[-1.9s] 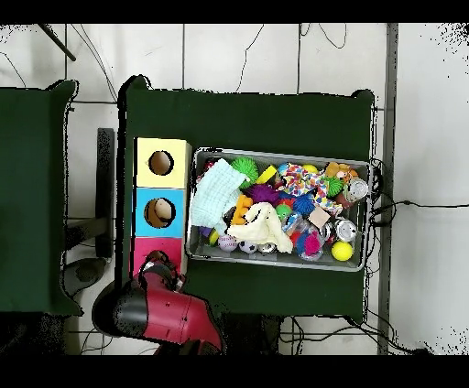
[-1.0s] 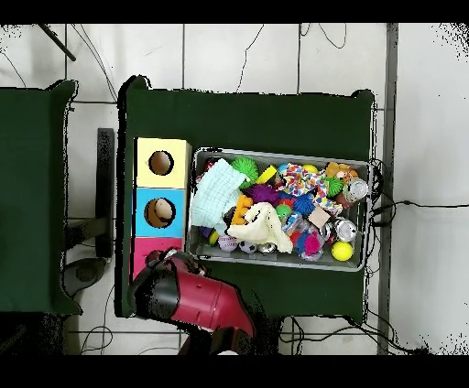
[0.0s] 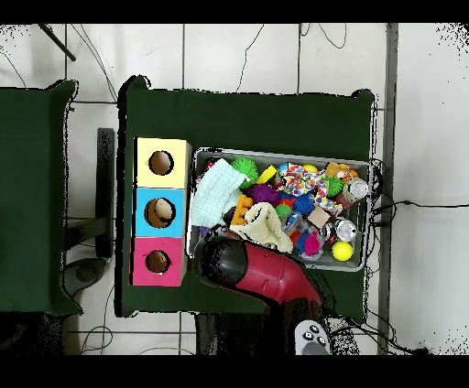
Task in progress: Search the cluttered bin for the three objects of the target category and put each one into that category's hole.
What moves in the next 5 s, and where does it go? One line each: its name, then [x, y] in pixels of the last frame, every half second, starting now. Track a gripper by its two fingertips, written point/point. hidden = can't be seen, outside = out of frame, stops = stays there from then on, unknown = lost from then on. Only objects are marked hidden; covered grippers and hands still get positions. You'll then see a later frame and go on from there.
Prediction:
gripper: [232, 238]/[232, 238] [231, 233]/[237, 237] [239, 215]/[252, 222] [252, 195]/[265, 202] [267, 176]/[280, 184] [279, 158]/[291, 166] [292, 149]/[304, 158] [311, 152]/[323, 161] [332, 162]/[343, 171] [327, 163]/[338, 172] [322, 161]/[332, 170]

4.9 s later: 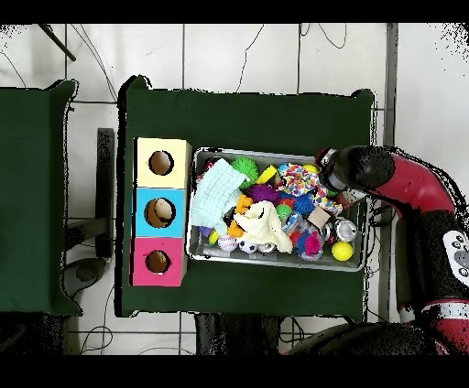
gripper: [323, 161]/[333, 170] [320, 162]/[331, 170] [318, 163]/[330, 170] [320, 164]/[333, 170] [332, 160]/[346, 166] [344, 151]/[357, 159] [343, 152]/[355, 160] [338, 153]/[350, 161] [334, 154]/[346, 161] [333, 161]/[345, 168] [332, 169]/[344, 176]

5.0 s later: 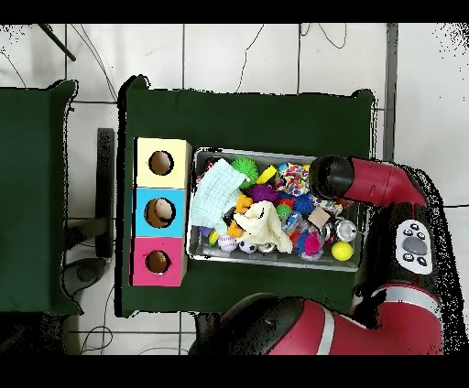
small tan plush bear: hidden hidden hidden hidden hidden hidden hidden hidden hidden [257, 186] [211, 203]
gripper: [332, 169]/[344, 176] [332, 171]/[344, 178] [333, 168]/[346, 175] [336, 169]/[348, 176] [342, 172]/[342, 173] [341, 173]/[341, 173] [340, 178]/[340, 178] [335, 179]/[335, 179] [303, 178]/[304, 178] [250, 185]/[251, 186] [210, 204]/[210, 205]

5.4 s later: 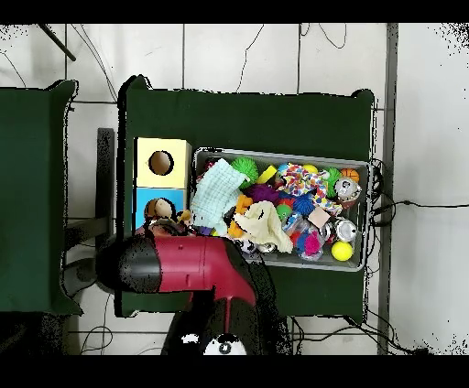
small tan plush bear: [181, 222] [166, 245] [165, 256] [161, 267] [152, 274] [152, 273] [153, 271] [154, 268] [158, 264] hidden hidden
gripper: [179, 225]/[179, 226] [166, 248]/[166, 248] [171, 256]/[171, 257] [157, 275]/[157, 275] [148, 278]/[149, 278] [152, 276]/[152, 276] [151, 273]/[151, 274] [150, 272]/[154, 274] [155, 262]/[169, 270] [156, 258]/[170, 265] [160, 251]/[174, 259]

